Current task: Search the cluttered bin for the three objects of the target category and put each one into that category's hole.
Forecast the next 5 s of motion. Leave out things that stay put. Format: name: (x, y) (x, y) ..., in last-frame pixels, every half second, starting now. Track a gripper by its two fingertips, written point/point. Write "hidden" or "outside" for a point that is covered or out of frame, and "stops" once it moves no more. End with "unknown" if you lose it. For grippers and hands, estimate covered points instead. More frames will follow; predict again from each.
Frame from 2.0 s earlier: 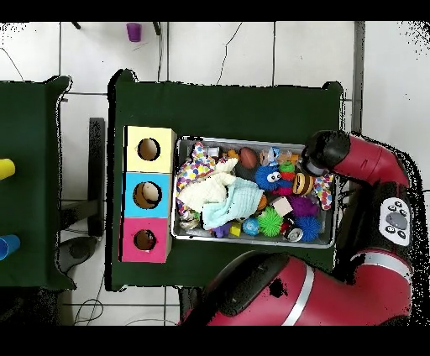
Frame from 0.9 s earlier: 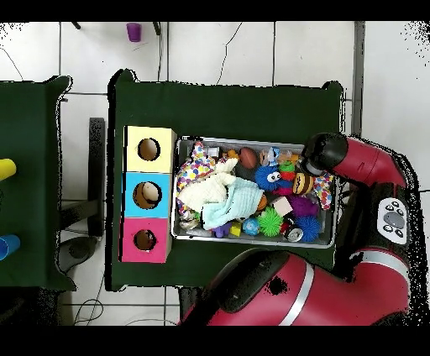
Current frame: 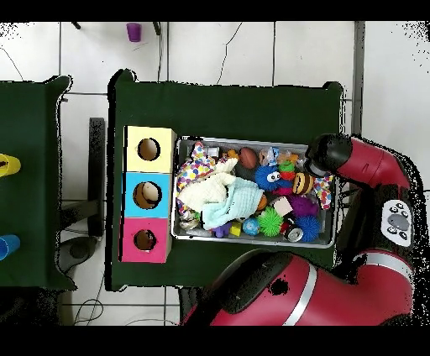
gripper: (325, 159)/(325, 159) (324, 160)/(324, 160) (313, 176)/(313, 176) (306, 186)/(306, 186) (304, 187)/(304, 187) (298, 185)/(309, 192) (297, 186)/(307, 193) (284, 191)/(295, 199) (262, 193)/(272, 201) (241, 201)/(251, 210) (222, 210)/(231, 219)

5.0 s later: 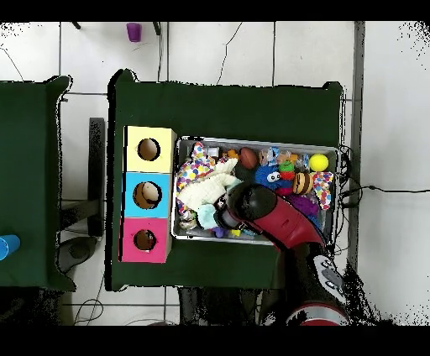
light blue cloth: (229, 205) (230, 205) (230, 205) (231, 204) (232, 203) (232, 202) (232, 201) (233, 199) (233, 197) stops
gripper: (222, 210)/(231, 219) (211, 215)/(219, 225) (210, 218)/(219, 228) (212, 219)/(220, 228) (216, 216)/(224, 226) (217, 216)/(224, 225) (216, 216)/(224, 225) (214, 210)/(222, 219) (215, 206)/(223, 215) (213, 203)/(221, 212) (212, 200)/(220, 209)

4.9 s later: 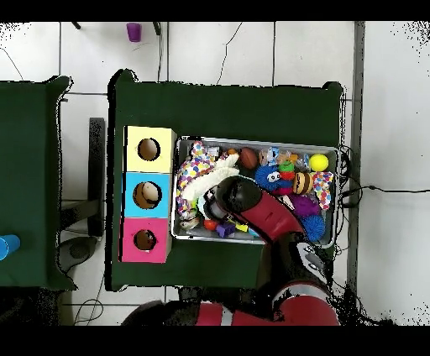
gripper: (211, 200)/(220, 209) (217, 195)/(227, 204) (229, 190)/(239, 198) (242, 184)/(253, 193) (262, 175)/(274, 183) (284, 172)/(296, 180) (292, 172)/(303, 180) (286, 177)/(297, 185) (279, 181)/(289, 188) (276, 175)/(286, 183) (258, 180)/(268, 187)

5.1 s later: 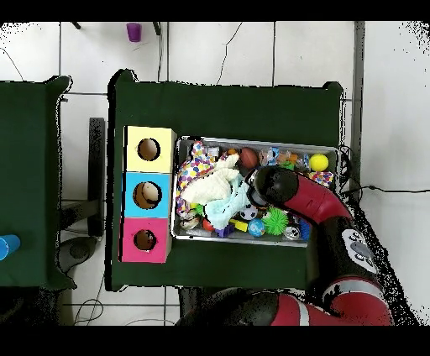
light blue cloth: (232, 201) (228, 203) (225, 205) (224, 205) stops
gripper: (255, 181)/(265, 188) (248, 187)/(257, 194) (244, 190)/(253, 198) (243, 190)/(252, 198) (241, 192)/(250, 200) (240, 191)/(249, 199) (233, 184)/(242, 193) (225, 186)/(234, 196) (221, 190)/(229, 199) (219, 187)/(223, 191) (219, 189)/(219, 189)

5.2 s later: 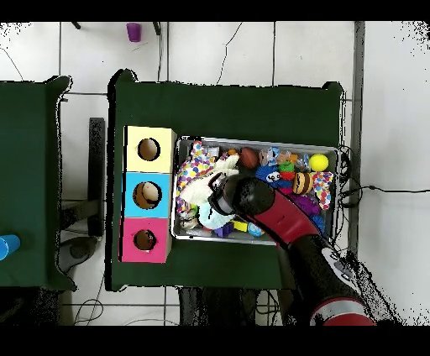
light blue cloth: (221, 206) (220, 205) (217, 202) (214, 198) (212, 196) stops
gripper: (219, 188)/(219, 188) (218, 188)/(218, 188) (212, 187)/(212, 187) (200, 178)/(200, 178) (192, 178)/(192, 178) (186, 177)/(196, 187) (189, 182)/(198, 191) (193, 183)/(203, 192) (190, 189)/(203, 198) (220, 176)/(233, 186) (260, 175)/(272, 184)

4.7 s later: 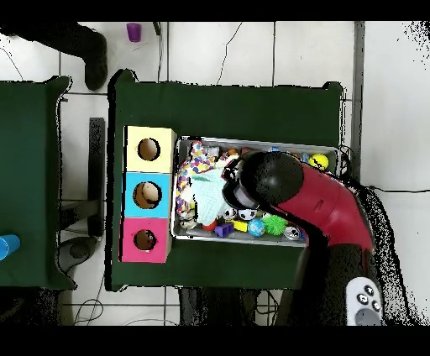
gripper: (237, 176)/(249, 185) (266, 174)/(278, 183) (271, 170)/(283, 179) (272, 168)/(283, 177) (267, 168)/(278, 176) (265, 168)/(276, 176) (266, 167)/(277, 176) (261, 171)/(272, 179) (259, 170)/(270, 179) (256, 170)/(267, 178) (247, 178)/(257, 186)

